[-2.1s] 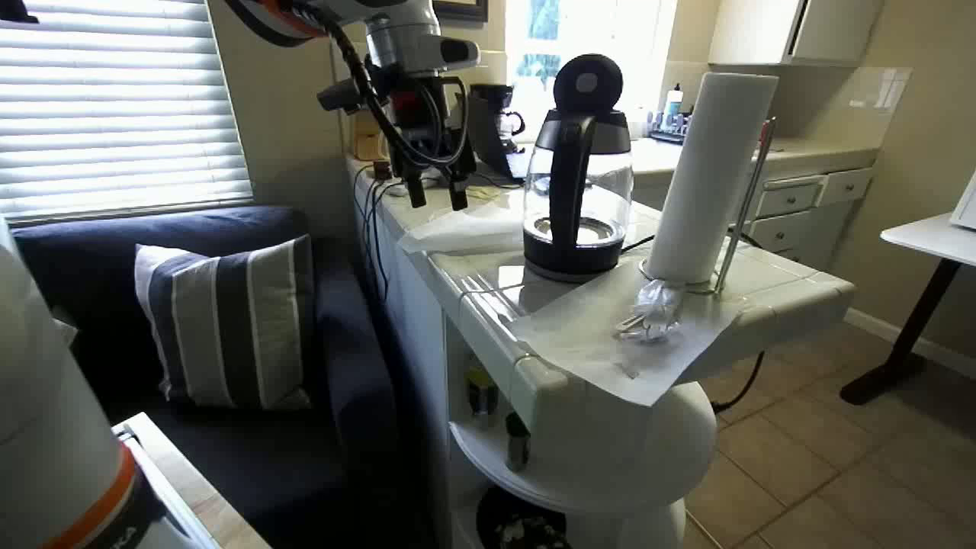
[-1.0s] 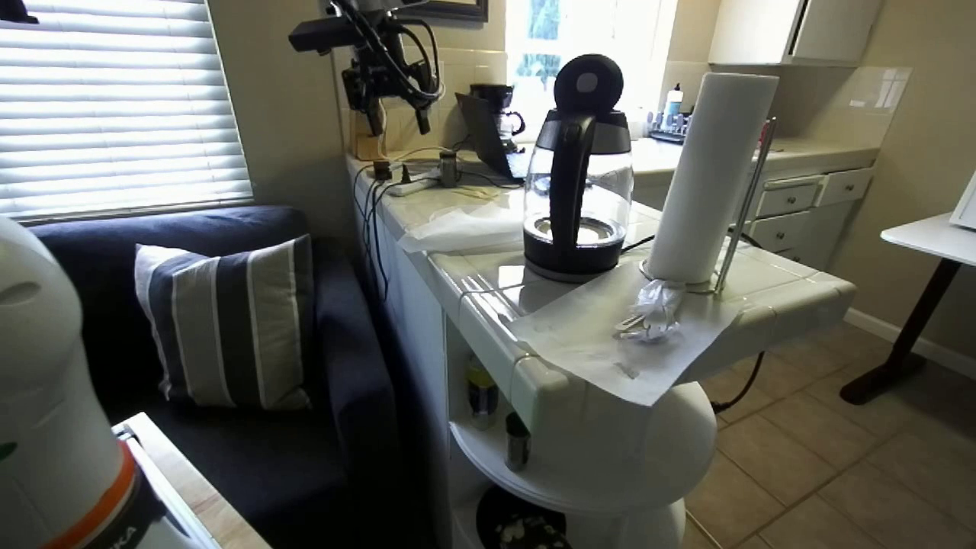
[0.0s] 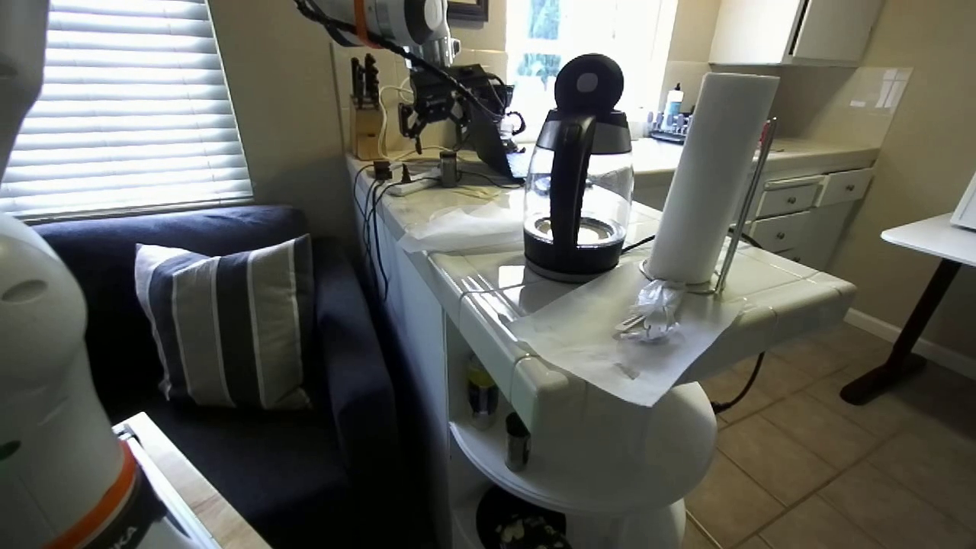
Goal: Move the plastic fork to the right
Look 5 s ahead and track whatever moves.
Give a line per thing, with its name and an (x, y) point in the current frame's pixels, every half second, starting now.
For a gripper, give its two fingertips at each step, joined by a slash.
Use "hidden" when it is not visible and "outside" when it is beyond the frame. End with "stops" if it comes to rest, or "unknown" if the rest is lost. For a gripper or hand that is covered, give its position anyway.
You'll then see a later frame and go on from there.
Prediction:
pale yellow plastic fork: (477, 192) (477, 192) (477, 192) (477, 192) (477, 192) (477, 192) (477, 192) (473, 186) (467, 167) (474, 142) (471, 141)
gripper: (459, 143)/(422, 152) (458, 142)/(422, 151) (454, 144)/(418, 152) (458, 168)/(426, 177) (469, 176)/(441, 185) (473, 188)/(461, 192) (479, 189)/(469, 193) (469, 193)/(465, 194) (466, 160)/(462, 161) (483, 128)/(478, 129) (477, 128)/(472, 129)

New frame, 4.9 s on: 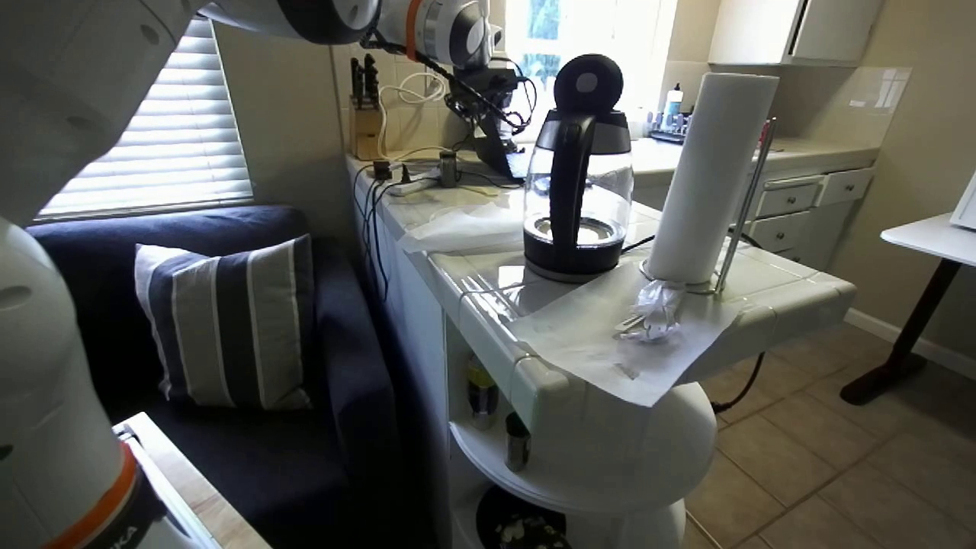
pale yellow plastic fork: (473, 140) (458, 149) (445, 161) (425, 183) (421, 217) (447, 226) (467, 247) (478, 250) (488, 249) (536, 252) (570, 279)
gripper: (478, 126)/(474, 127) (462, 140)/(457, 140) (443, 154)/(438, 153) (420, 176)/(414, 175) (407, 223)/(401, 221) (441, 230)/(435, 226) (457, 254)/(450, 250) (470, 257)/(463, 253) (476, 255)/(469, 252) (532, 255)/(524, 251) (577, 280)/(569, 277)

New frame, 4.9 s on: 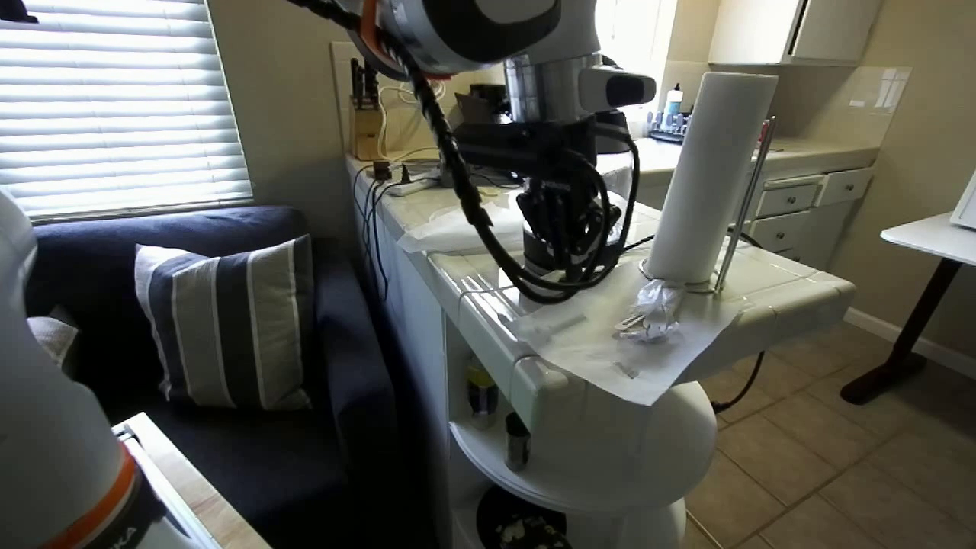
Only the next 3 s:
pale yellow plastic fork: (567, 276) (590, 299) (600, 314) (596, 321) stops
gripper: (572, 277)/(564, 274) (602, 298)/(594, 296) (614, 311)/(606, 308) (624, 314)/(582, 302) (622, 292)/(548, 273) (586, 261)/(499, 234) (543, 208)/(450, 184)

